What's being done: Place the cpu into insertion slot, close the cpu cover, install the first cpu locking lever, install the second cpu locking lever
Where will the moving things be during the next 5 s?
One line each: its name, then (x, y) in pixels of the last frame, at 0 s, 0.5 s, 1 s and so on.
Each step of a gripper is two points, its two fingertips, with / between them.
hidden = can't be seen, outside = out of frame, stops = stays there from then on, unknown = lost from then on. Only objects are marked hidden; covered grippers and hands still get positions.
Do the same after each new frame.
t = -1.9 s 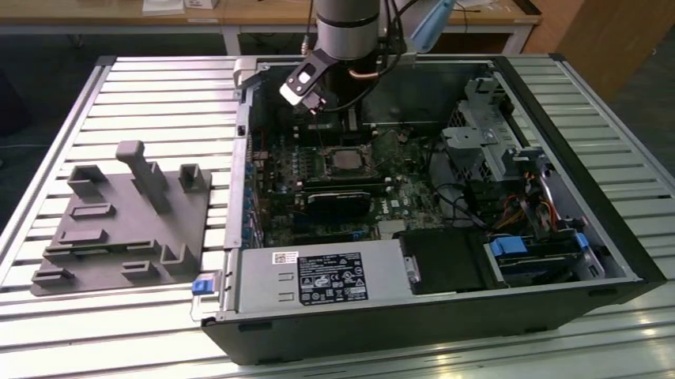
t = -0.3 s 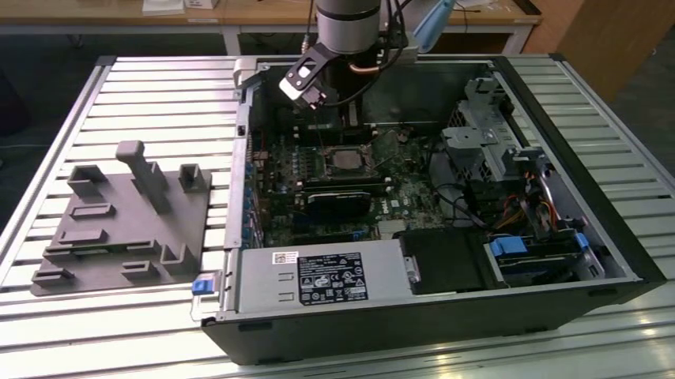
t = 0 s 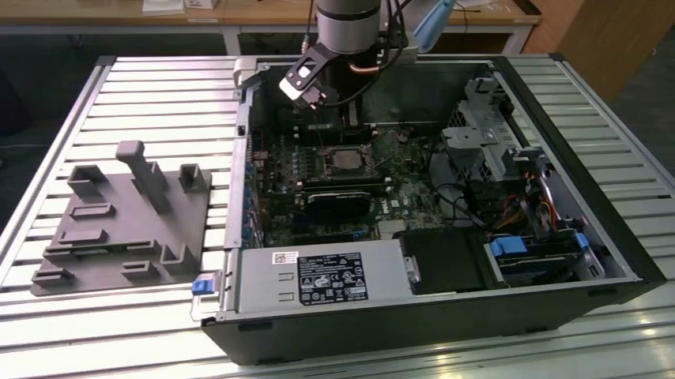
gripper: (350, 146)/(350, 146) (350, 146)/(350, 146) (351, 143)/(351, 143) (351, 141)/(351, 141) (351, 141)/(351, 141) (354, 141)/(354, 141) (360, 141)/(360, 140) (367, 140)/(367, 140) (375, 140)/(375, 140) (383, 139)/(383, 139) (391, 139)/(390, 139)

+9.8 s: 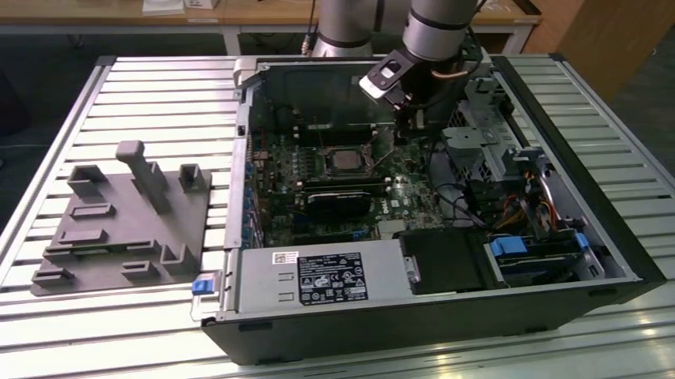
metal cpu socket cover: (382, 147) (380, 147) (380, 146) (378, 146) (374, 145) (369, 145) (364, 146) (360, 148) (355, 149) (351, 152) (348, 155)
gripper: (397, 148)/(397, 148) (393, 148)/(393, 148) (393, 148)/(393, 148) (391, 148)/(391, 148) (386, 149)/(386, 148) (378, 149)/(378, 149) (370, 149)/(370, 149) (362, 150)/(362, 150) (356, 151)/(356, 151) (350, 153)/(350, 153) (347, 155)/(347, 155)

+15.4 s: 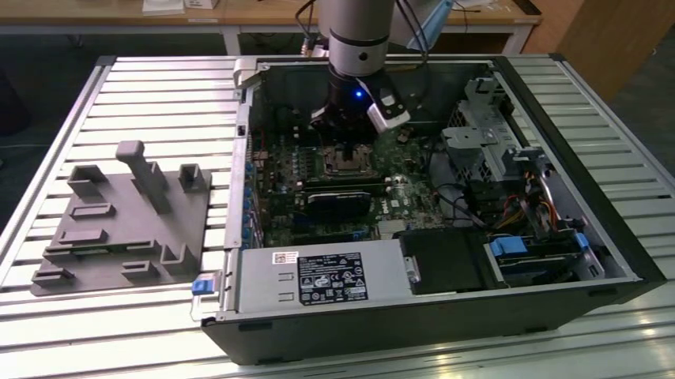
gripper: (348, 161)/(348, 161) (352, 160)/(351, 160) (351, 161)/(351, 161) (351, 161)/(351, 161) (350, 161)/(349, 161) (345, 162)/(345, 162) (340, 163)/(340, 163) (337, 163)/(336, 163) stops

